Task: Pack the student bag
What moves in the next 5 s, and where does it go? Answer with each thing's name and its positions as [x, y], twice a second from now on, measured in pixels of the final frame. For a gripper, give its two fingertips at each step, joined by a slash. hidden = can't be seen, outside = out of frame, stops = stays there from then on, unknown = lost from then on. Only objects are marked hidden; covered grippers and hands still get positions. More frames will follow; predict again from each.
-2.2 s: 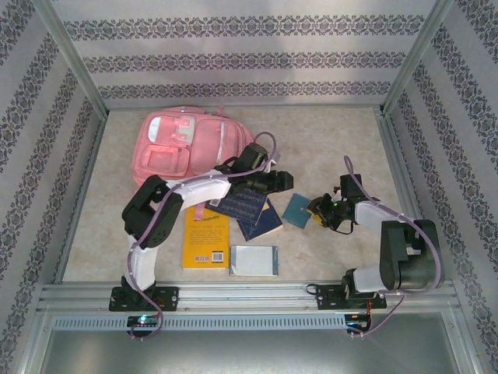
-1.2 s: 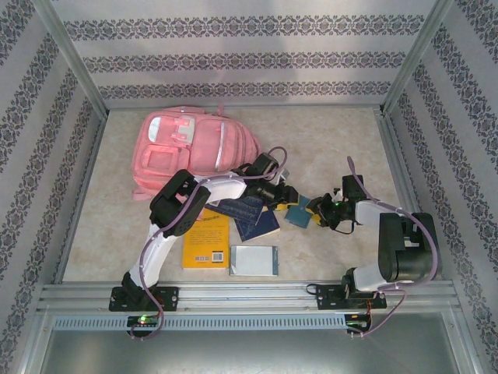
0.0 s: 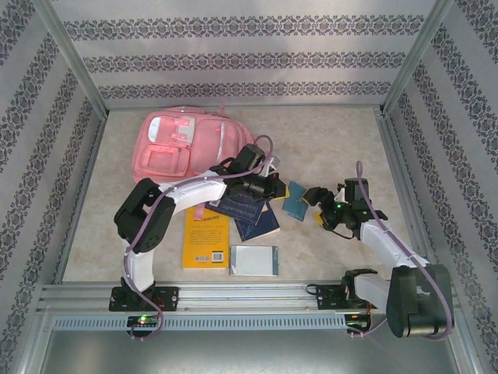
pink backpack: [195, 151] [195, 151] [195, 151] [196, 152] [197, 152] [198, 153] [202, 156] [205, 160] [208, 164] stops
small teal wallet: [296, 201] [287, 194] [279, 188] [282, 192] [291, 204] [294, 208] [290, 189] [278, 167] [261, 156] [250, 149] [249, 150]
navy book with white barcode: [237, 203] [237, 203] [237, 203] [237, 203] [237, 203] [237, 203] [237, 206] [238, 212] [241, 218] [243, 223] [243, 223]
robot's left gripper: [287, 195]/[287, 195] [275, 180]/[275, 180] [268, 185]/[268, 185] [254, 185]/[267, 181] [212, 145]/[225, 138] [225, 144]/[233, 140] [230, 143]/[230, 143] [222, 133]/[222, 133] [210, 139]/[223, 133] [238, 140]/[254, 141] [229, 143]/[244, 146]
robot's right gripper: [304, 198]/[313, 214] [286, 179]/[289, 194] [278, 177]/[279, 186] [279, 185]/[279, 187] [288, 201]/[290, 203] [294, 205]/[296, 207] [290, 187]/[292, 190] [273, 160]/[275, 162] [239, 145]/[241, 148] stops

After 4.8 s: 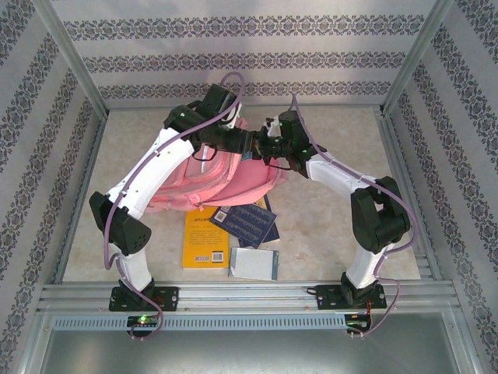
pink backpack: [210, 168] [210, 168] [203, 165] [202, 164] stops
small teal wallet: [250, 149] [247, 152] [251, 165] [220, 162] [204, 167] [198, 172] hidden hidden hidden hidden hidden
robot's left gripper: [230, 142]/[246, 145] [235, 146]/[235, 146] [217, 135]/[217, 135] [209, 133]/[209, 133] [205, 131]/[205, 131] [206, 131]/[206, 131] [229, 154]/[235, 153] [223, 185]/[233, 184] [228, 257]/[236, 257] [230, 261]/[236, 261] [233, 261]/[237, 261]
robot's right gripper: [237, 143]/[238, 146] [236, 143]/[238, 146] [248, 162]/[250, 165] [222, 162]/[224, 164] [189, 149]/[203, 164] [215, 152]/[231, 160] [257, 197]/[274, 201] [269, 240]/[286, 242] [272, 258]/[284, 262] [269, 259]/[280, 263] [266, 256]/[274, 259]

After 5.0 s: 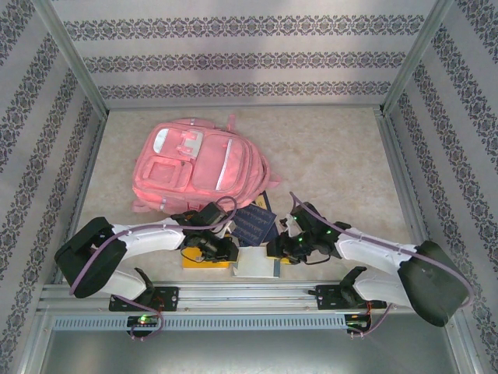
white notebook with grey edges: [256, 262] [254, 262] [261, 252] [262, 228] [259, 217] [256, 208] [260, 200] [271, 197] [279, 200] [287, 205] [295, 196]
robot's left gripper: [233, 261]/[237, 261] [233, 261]/[237, 261] [227, 252]/[238, 251] [227, 232]/[240, 227] [231, 221]/[240, 215] [243, 203]/[243, 202] [241, 195]/[241, 194] [233, 186]/[239, 179] [217, 156]/[227, 152] [224, 162]/[231, 159] [231, 168]/[231, 168]
robot's right gripper: [266, 256]/[274, 259] [261, 255]/[268, 258] [268, 247]/[270, 248] [271, 225]/[273, 227] [268, 213]/[269, 214] [267, 207]/[268, 209] [263, 197]/[264, 200] [274, 194]/[275, 197] [297, 205]/[300, 208] [298, 207]/[300, 209] [300, 201]/[302, 204]

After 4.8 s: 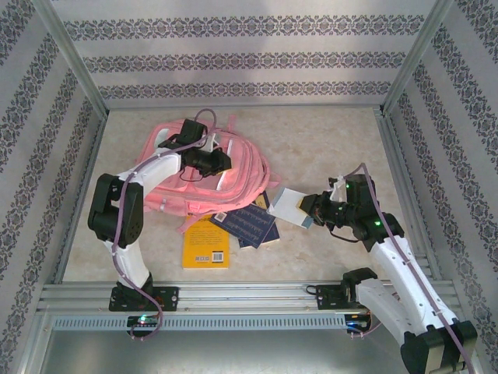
white notebook with grey edges: [292, 207] [300, 178] [273, 172] [244, 170] hidden hidden hidden hidden hidden hidden hidden
robot's left gripper: [230, 169]/[232, 168] [221, 151]/[221, 151] [206, 145]/[206, 145] [208, 143]/[208, 143] [203, 138]/[203, 138] [204, 138]/[204, 138] [204, 143]/[212, 138] [208, 166]/[217, 162] [216, 226]/[222, 224] [218, 229]/[224, 226] [218, 230]/[225, 228]
robot's right gripper: [297, 206]/[299, 208] [305, 177]/[307, 179] [272, 165]/[274, 168] [234, 165]/[236, 167] [195, 169]/[205, 177] [224, 164]/[238, 173] [267, 182]/[280, 190] [269, 206]/[282, 210] [267, 212]/[279, 214] [268, 216]/[274, 217] [265, 215]/[270, 216]

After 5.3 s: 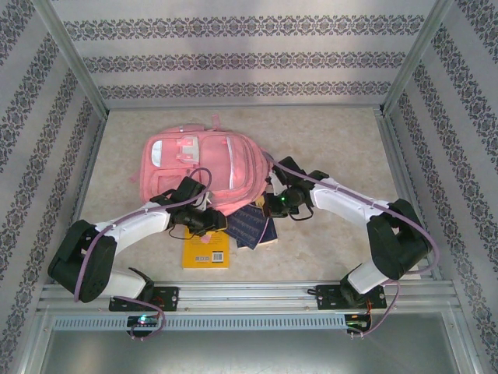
navy book with white barcode: [239, 223] [252, 209] [253, 176] [249, 160] [243, 152] [236, 135] [232, 125] [233, 124] [234, 125] [265, 136] [300, 173]
robot's left gripper: [218, 230]/[226, 227] [215, 211]/[227, 202] [218, 202]/[227, 186] [230, 180]/[234, 163] [234, 154]/[234, 149] [223, 129]/[223, 126] [222, 123]/[222, 121] [226, 121]/[226, 119] [225, 122]/[226, 120] [224, 133]/[230, 123] [225, 150]/[234, 144]
robot's right gripper: [266, 214]/[267, 214] [272, 199]/[272, 199] [276, 168]/[277, 169] [273, 153]/[273, 154] [270, 155]/[270, 155] [259, 143]/[261, 160] [245, 131]/[247, 149] [253, 121]/[254, 132] [248, 123]/[249, 130] [272, 131]/[272, 133] [313, 174]/[314, 176]

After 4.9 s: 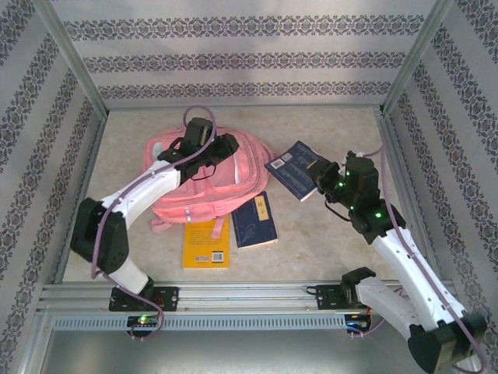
pink backpack: [205, 174] [205, 174] [206, 174] [208, 173] [214, 175] [218, 177] [220, 179] [222, 182] [219, 181] [215, 179] [212, 178]
navy book with white barcode: [300, 171] [306, 185] [308, 193] [314, 185] [297, 176] [283, 171] [273, 168] [263, 164] [260, 172] [259, 184] [258, 190]
navy book with yellow label: [254, 220] [254, 220] [254, 220] [254, 220] [251, 230] [250, 235] [249, 236] [249, 238] [249, 240] stops
robot's left gripper: [226, 150]/[235, 144] [229, 148]/[237, 143] [238, 154]/[244, 150] [237, 147]/[237, 147] [229, 141]/[229, 141] [225, 146]/[236, 145] [236, 140]/[254, 144] [241, 155]/[254, 158] [246, 157]/[247, 157] [235, 144]/[235, 144] [227, 141]/[227, 141]
robot's right gripper: [308, 167]/[310, 169] [320, 185]/[321, 187] [318, 188]/[319, 191] [322, 180]/[323, 182] [314, 172]/[316, 174] [281, 161]/[282, 163] [268, 156]/[268, 158] [268, 156]/[268, 158] [268, 156]/[268, 158] [273, 179]/[274, 181] [257, 179]/[258, 180]

